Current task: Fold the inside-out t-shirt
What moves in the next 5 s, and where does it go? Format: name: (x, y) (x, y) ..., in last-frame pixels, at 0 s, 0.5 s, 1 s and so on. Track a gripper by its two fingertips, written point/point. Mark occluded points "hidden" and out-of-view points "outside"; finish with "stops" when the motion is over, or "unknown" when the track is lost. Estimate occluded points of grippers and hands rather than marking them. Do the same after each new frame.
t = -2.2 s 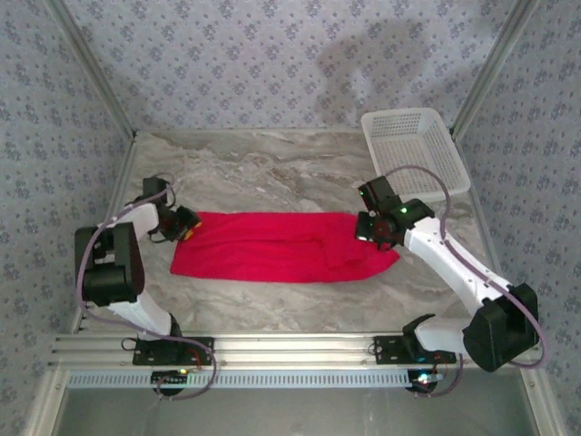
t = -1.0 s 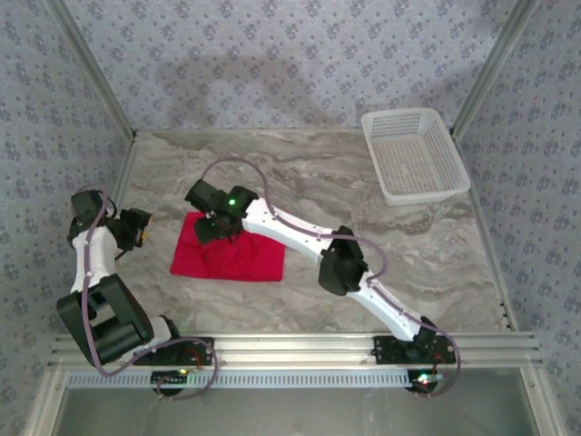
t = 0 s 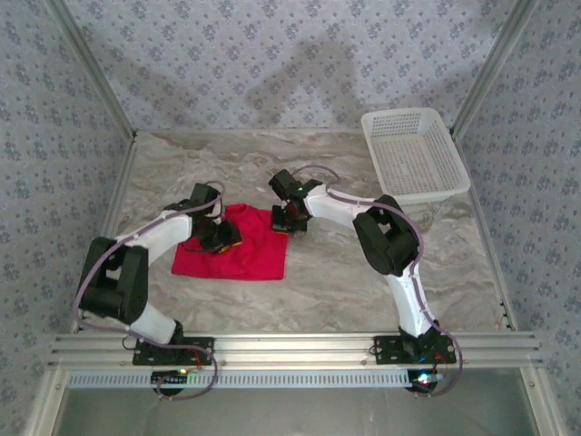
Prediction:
red t-shirt: (232, 244) (232, 244) (232, 243) (232, 243) (231, 242) (230, 239) (229, 236) (228, 233) (232, 233) (243, 231) (258, 242)
robot's left gripper: (230, 246)/(238, 241) (171, 245)/(175, 238) (212, 229)/(227, 221) (224, 235)/(227, 234) (193, 201)/(198, 198) (200, 206)/(212, 199) (244, 235)/(252, 230) (161, 235)/(167, 227) (208, 236)/(217, 229) (195, 222)/(204, 216) (208, 218)/(219, 211)
robot's right gripper: (281, 230)/(281, 230) (285, 230)/(285, 230) (285, 230)/(285, 230) (284, 229)/(284, 229) (284, 230)/(284, 230) (283, 230)/(283, 230) (283, 231)/(283, 231) (283, 231)/(283, 231) (279, 229)/(279, 229) (296, 255)/(296, 255) (283, 229)/(298, 229)

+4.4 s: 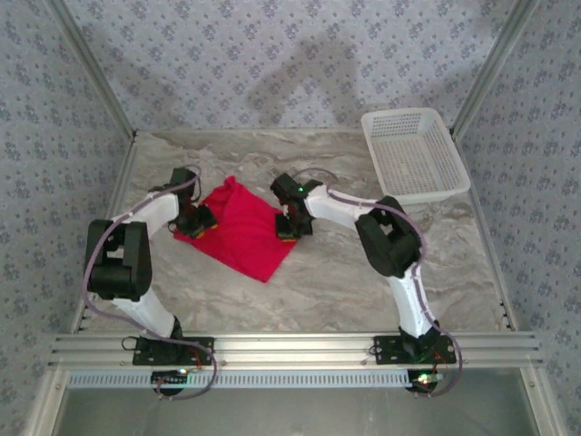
red t-shirt: (240, 229) (255, 240) (270, 251) (267, 244) (267, 242) (269, 241) (267, 243) (267, 244) (271, 255) (274, 256) (278, 255)
robot's left gripper: (203, 233)/(213, 227) (206, 217)/(215, 211) (218, 219)/(227, 213) (217, 206)/(217, 206) (201, 206)/(214, 201) (232, 229)/(243, 223) (195, 214)/(222, 198) (199, 216)/(220, 202) (217, 220)/(237, 208) (232, 216)/(248, 208) (246, 212)/(246, 212)
robot's right gripper: (287, 240)/(287, 240) (281, 253)/(295, 252) (281, 201)/(294, 201) (285, 190)/(286, 190) (291, 196)/(303, 198) (291, 225)/(291, 225) (286, 228)/(302, 228) (279, 197)/(295, 197) (297, 208)/(298, 208) (302, 207)/(303, 207) (301, 206)/(302, 206)

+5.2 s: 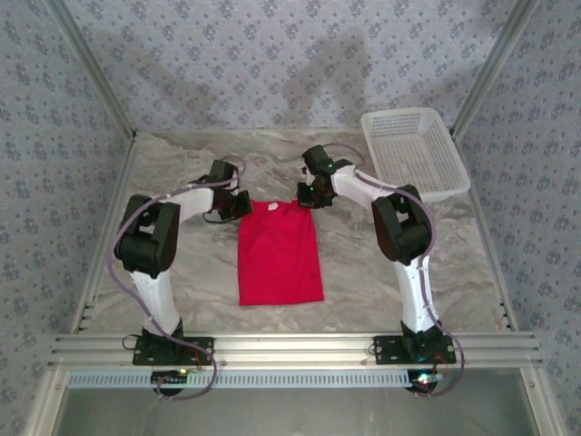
red t-shirt: (280, 254) (272, 201) (269, 159) (272, 229) (274, 231) (272, 235) (268, 241) (262, 245) (258, 241) stops
robot's left gripper: (249, 212)/(249, 212) (252, 153)/(252, 153) (246, 159)/(246, 159) (247, 216)/(247, 216) (252, 226)/(253, 226) (250, 231)/(250, 231) (246, 267)/(246, 267) (240, 266)/(241, 266) stops
robot's right gripper: (303, 205)/(304, 205) (300, 157)/(301, 157) (302, 156)/(303, 156) (306, 228)/(307, 228) (305, 233)/(306, 233) (304, 233)/(304, 233) (300, 251)/(301, 251) (281, 237)/(282, 237) (255, 217)/(255, 217) (246, 219)/(256, 218) (239, 223)/(251, 221)

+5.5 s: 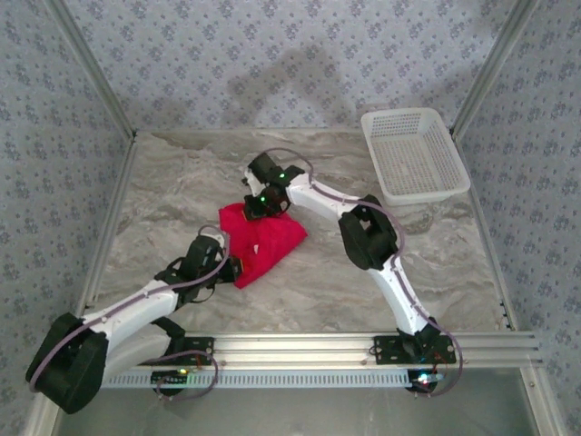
red t-shirt: (259, 240) (262, 200) (272, 176) (281, 157) (290, 181) (300, 237) (291, 228) (282, 219) (281, 171) (294, 209) (293, 227)
robot's left gripper: (239, 265)/(240, 264) (228, 205)/(228, 205) (229, 145)/(230, 145) (239, 123)/(239, 123) (263, 180)/(263, 180) (269, 231)/(269, 232) (257, 206)/(257, 206) (247, 208)/(248, 208) (243, 131)/(243, 131) (261, 167)/(261, 167) (240, 183)/(253, 181)
robot's right gripper: (249, 217)/(250, 217) (264, 156)/(265, 156) (295, 124)/(296, 124) (307, 105)/(308, 106) (308, 167)/(309, 167) (324, 215)/(325, 215) (307, 179)/(309, 179) (303, 189)/(304, 189) (323, 122)/(324, 123) (337, 164)/(339, 164) (302, 170)/(320, 177)

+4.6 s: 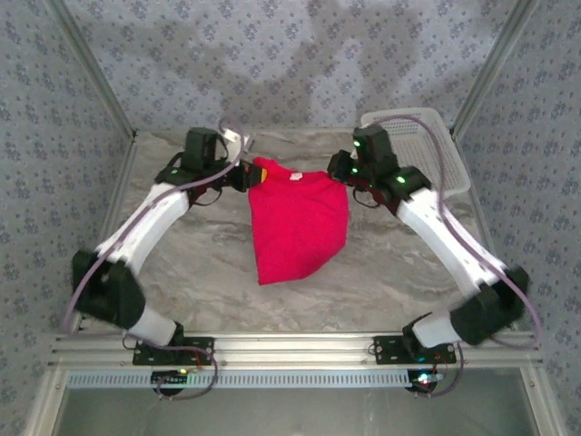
red t-shirt: (297, 221) (293, 228) (293, 233) (293, 237) (293, 238) (293, 238) (293, 238) (295, 238) (293, 237) (289, 161) (291, 155)
robot's left gripper: (263, 173)/(263, 173) (236, 173)/(251, 172) (259, 224)/(267, 224) (254, 217)/(264, 216) (246, 195)/(257, 193) (251, 201)/(261, 198) (264, 205)/(264, 205) (267, 206)/(267, 206) (269, 204)/(269, 204) (273, 129)/(273, 129) (280, 229)/(280, 229)
robot's right gripper: (333, 165)/(335, 166) (305, 172)/(324, 178) (307, 211)/(314, 213) (303, 236)/(322, 239) (323, 211)/(345, 214) (315, 210)/(335, 213) (316, 211)/(340, 214) (321, 213)/(334, 214) (314, 210)/(314, 210) (311, 140)/(312, 140) (312, 239)/(313, 239)

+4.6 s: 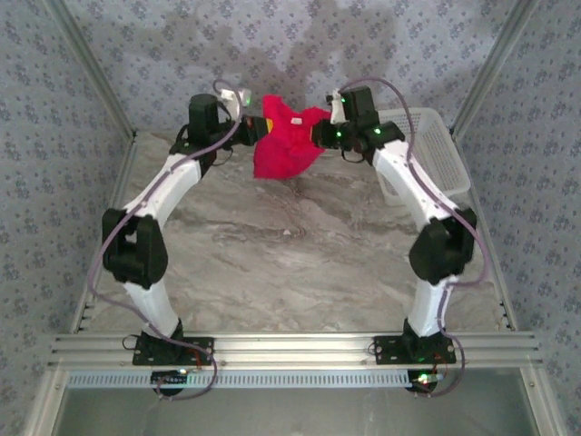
red t-shirt: (289, 140) (291, 159) (294, 179) (290, 180) (290, 181) (289, 181) (281, 178) (262, 166) (252, 157) stops
robot's left gripper: (271, 124)/(271, 124) (275, 228)/(275, 228) (269, 167)/(269, 167) (261, 176)/(262, 176) (253, 159)/(266, 159) (276, 172)/(287, 169) (254, 178)/(271, 176) (219, 189)/(248, 187) (210, 206)/(238, 203) (173, 209)/(206, 204) (162, 220)/(196, 217)
robot's right gripper: (313, 135)/(314, 135) (317, 236)/(317, 236) (326, 175)/(326, 175) (316, 171)/(318, 172) (320, 157)/(334, 161) (314, 166)/(319, 171) (315, 175)/(327, 182) (280, 184)/(293, 191) (249, 150)/(261, 161) (269, 158)/(297, 165) (370, 218)/(404, 217)

